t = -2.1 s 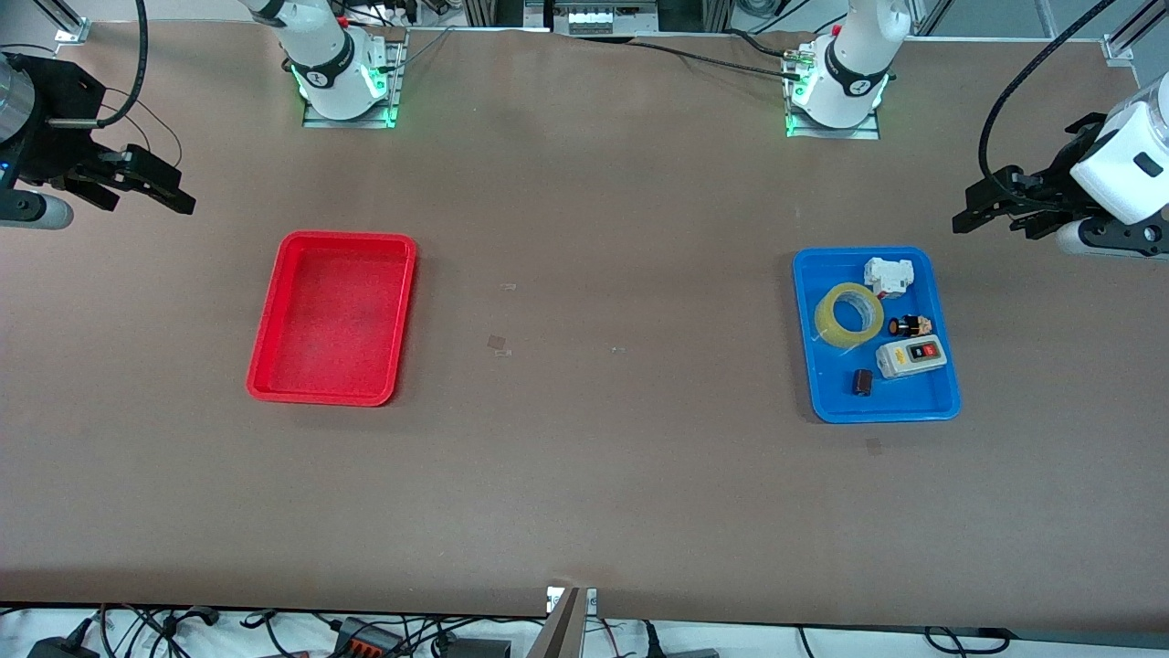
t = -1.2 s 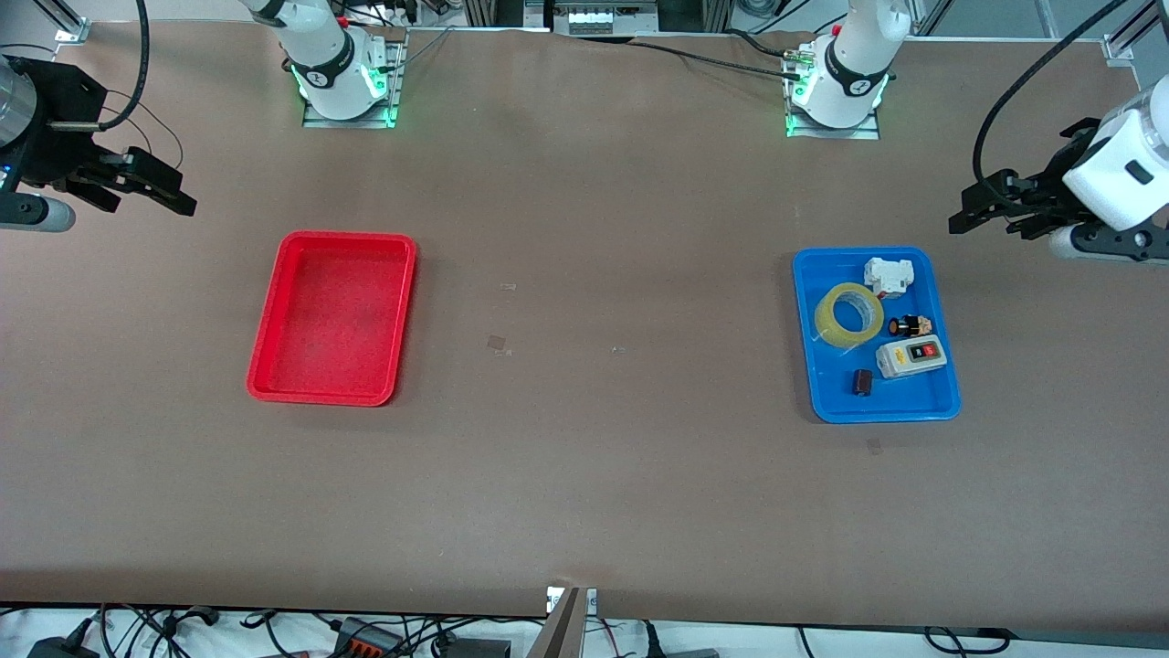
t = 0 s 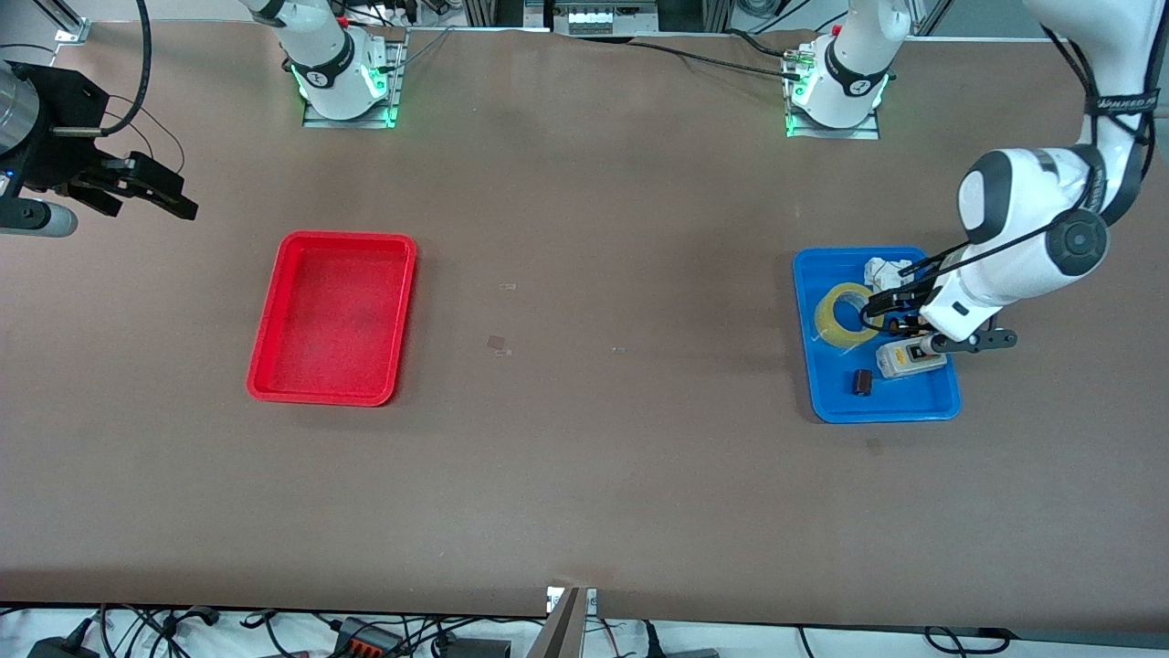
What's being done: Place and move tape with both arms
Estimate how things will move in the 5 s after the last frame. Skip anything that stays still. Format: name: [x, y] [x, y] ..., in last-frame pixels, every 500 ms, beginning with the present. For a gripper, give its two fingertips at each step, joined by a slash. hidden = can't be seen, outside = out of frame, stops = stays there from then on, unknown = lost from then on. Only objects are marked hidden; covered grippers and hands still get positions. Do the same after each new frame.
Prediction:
yellow tape roll: [848, 314] [848, 314] [848, 314] [847, 314] [850, 312] [866, 293] [860, 262] [739, 263] [618, 265] [568, 282] [549, 293]
robot's left gripper: [872, 311]/[921, 307] [855, 306]/[902, 303] [844, 309]/[889, 306] [854, 312]/[872, 310] [860, 312]/[872, 311] [886, 297]/[900, 296] [881, 261]/[896, 259] [730, 252]/[744, 250] [626, 257]/[639, 254] [571, 279]/[583, 275] [558, 288]/[583, 280]

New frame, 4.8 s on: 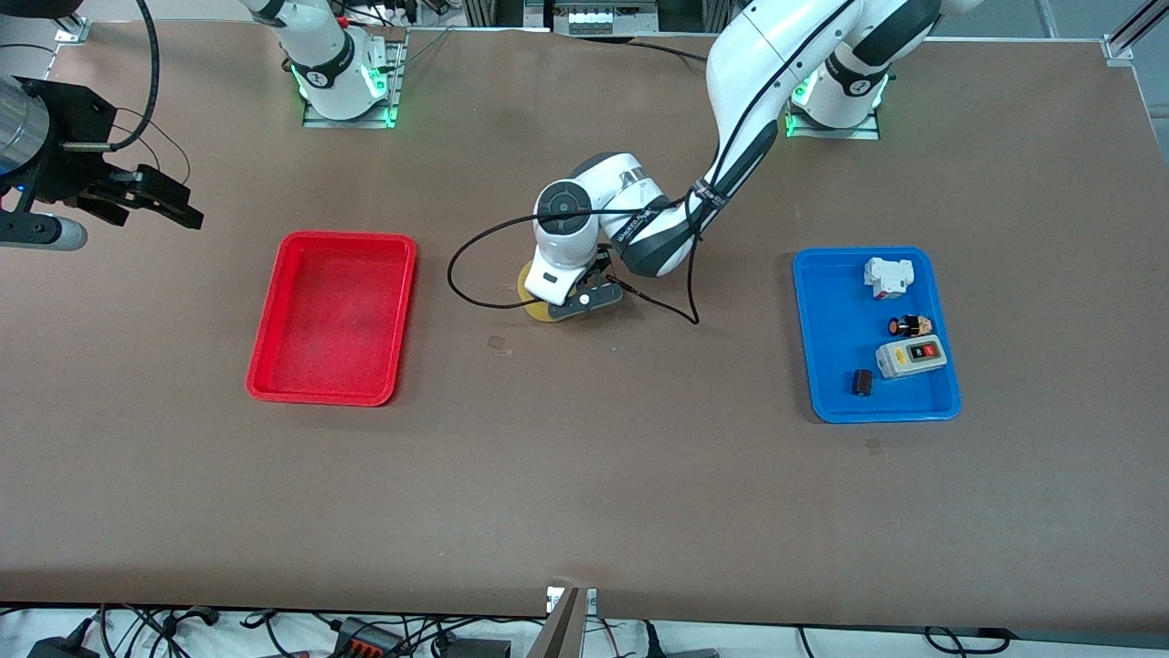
yellow tape roll: [548, 292] [550, 294] [553, 296] [553, 296] [553, 296] hidden hidden [553, 296] [550, 301] [522, 313] [424, 323]
robot's left gripper: [564, 281]/[576, 277] [548, 293]/[591, 279] [604, 322]/[651, 302] [731, 322]/[787, 300] [870, 304]/[936, 289] [988, 260]/[1054, 251] [982, 240]/[1049, 235] [972, 235]/[1038, 232] [964, 227]/[1030, 225] [950, 225]/[1019, 225] [947, 225]/[1016, 225]
robot's right gripper: [115, 213]/[187, 219] [116, 216]/[189, 221] [149, 222]/[221, 225] [276, 256]/[343, 257] [407, 287]/[467, 288] [517, 294]/[568, 296] [548, 299]/[594, 299] [556, 299]/[596, 298] [566, 302]/[583, 302] [553, 312]/[563, 313] [444, 323]/[454, 324]

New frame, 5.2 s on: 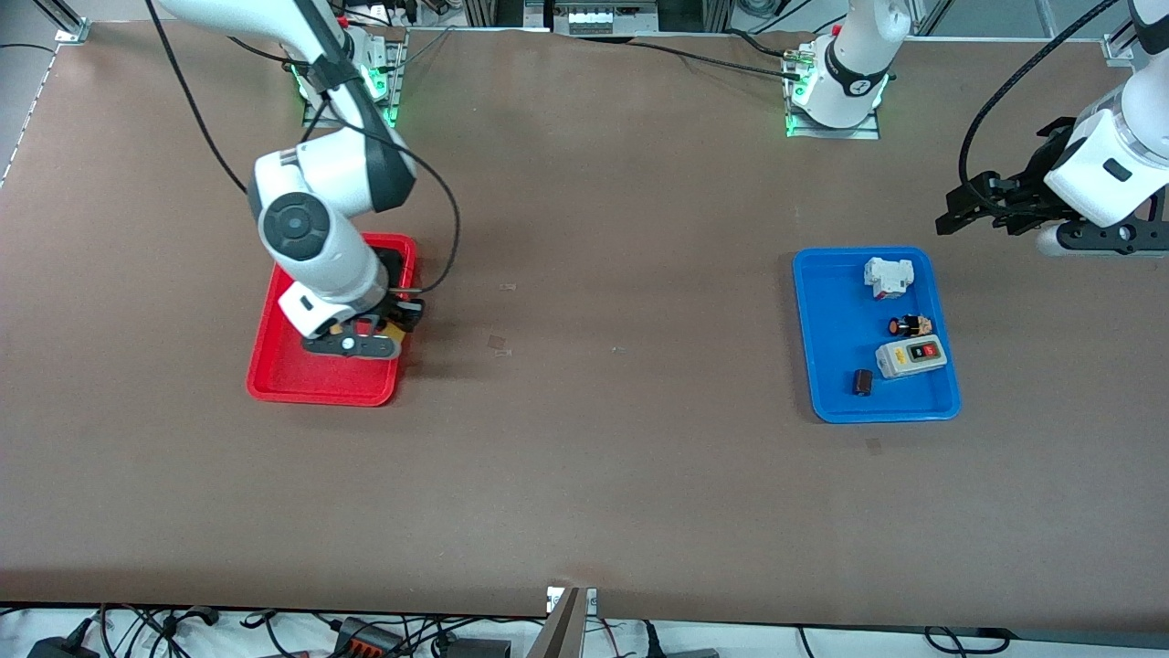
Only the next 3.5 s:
yellow tape roll: [374, 325] [351, 318] [329, 311] stops
robot's left gripper: [947, 225]/[1016, 225] [952, 235]/[1022, 236] [956, 236]/[1028, 236] [954, 235]/[1026, 235] [960, 236]/[1034, 236] stops
robot's right gripper: [385, 324]/[395, 325] [341, 315]/[350, 315] [331, 310]/[357, 309] [298, 324]/[348, 325] [171, 293]/[231, 302] [110, 230]/[176, 241] [68, 202]/[142, 214] [77, 205]/[151, 214]

